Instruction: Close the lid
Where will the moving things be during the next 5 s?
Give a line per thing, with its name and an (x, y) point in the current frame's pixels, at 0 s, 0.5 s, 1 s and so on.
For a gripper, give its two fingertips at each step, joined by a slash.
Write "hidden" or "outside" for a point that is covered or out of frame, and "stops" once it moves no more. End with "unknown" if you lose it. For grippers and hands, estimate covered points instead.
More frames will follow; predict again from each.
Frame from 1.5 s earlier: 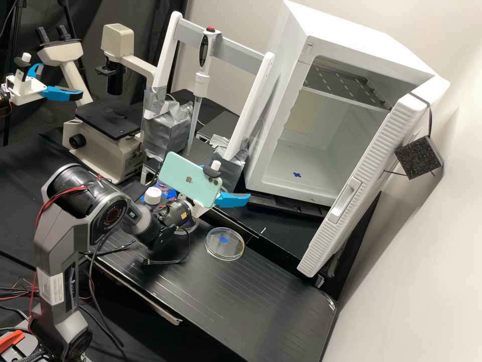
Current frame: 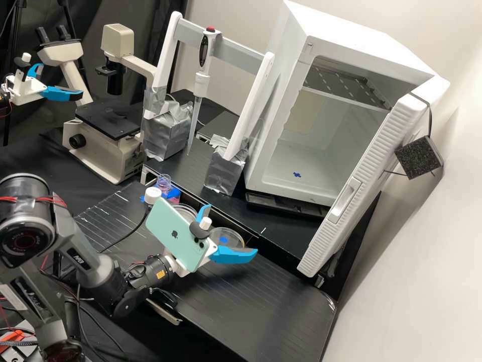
clear petri dish lid with blue tape: (224, 244) (224, 244) (224, 244) (224, 244) (225, 244) (225, 244) (229, 245) (233, 247) (237, 250) stops
robot's right gripper: (249, 255)/(208, 212) (247, 266)/(207, 224) (248, 265)/(208, 225) (249, 265)/(208, 227) (246, 263)/(205, 225) (246, 255)/(218, 231) (247, 256)/(219, 232) (247, 256)/(219, 232) (247, 256)/(220, 232) (251, 265)/(210, 228) (251, 266)/(212, 229)

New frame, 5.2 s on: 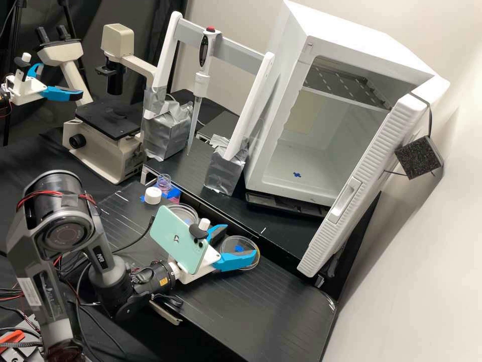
robot's right gripper: (252, 265)/(212, 227) (245, 260)/(204, 224) (250, 266)/(209, 224) (267, 257)/(225, 209) (259, 254)/(217, 211) (257, 266)/(217, 225) (257, 269)/(216, 227) (263, 264)/(223, 216) (260, 272)/(221, 225) (256, 275)/(216, 232) (263, 279)/(224, 235)

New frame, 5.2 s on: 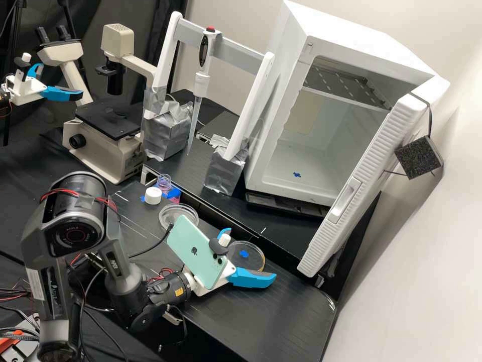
clear petri dish lid with blue tape: (245, 257) (247, 258) (249, 259) (251, 259) (249, 258) (229, 243) (194, 205) (186, 210) stops
robot's right gripper: (266, 280)/(226, 236) (264, 272)/(237, 244) (264, 273)/(238, 244) (264, 273)/(238, 244) (264, 273)/(238, 244) (246, 251)/(219, 221) (208, 209)/(173, 192) (201, 213)/(165, 201) (200, 217)/(164, 205) (201, 219)/(165, 205) (205, 217)/(169, 201)

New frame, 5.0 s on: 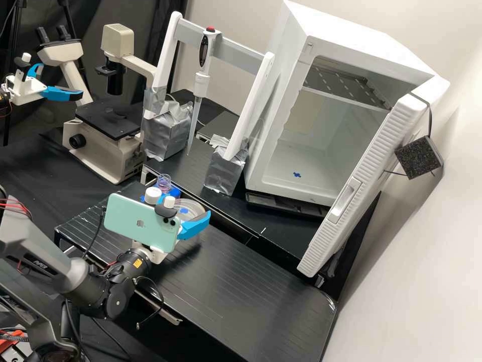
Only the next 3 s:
clear petri dish lid with blue tape: (185, 213) (183, 210) (174, 213) (179, 217) stops
robot's right gripper: (205, 217)/(169, 201) (202, 214)/(166, 198) (194, 214)/(157, 201) (199, 220)/(163, 206) (208, 226)/(154, 206) (209, 218)/(154, 194) (212, 194)/(158, 163)

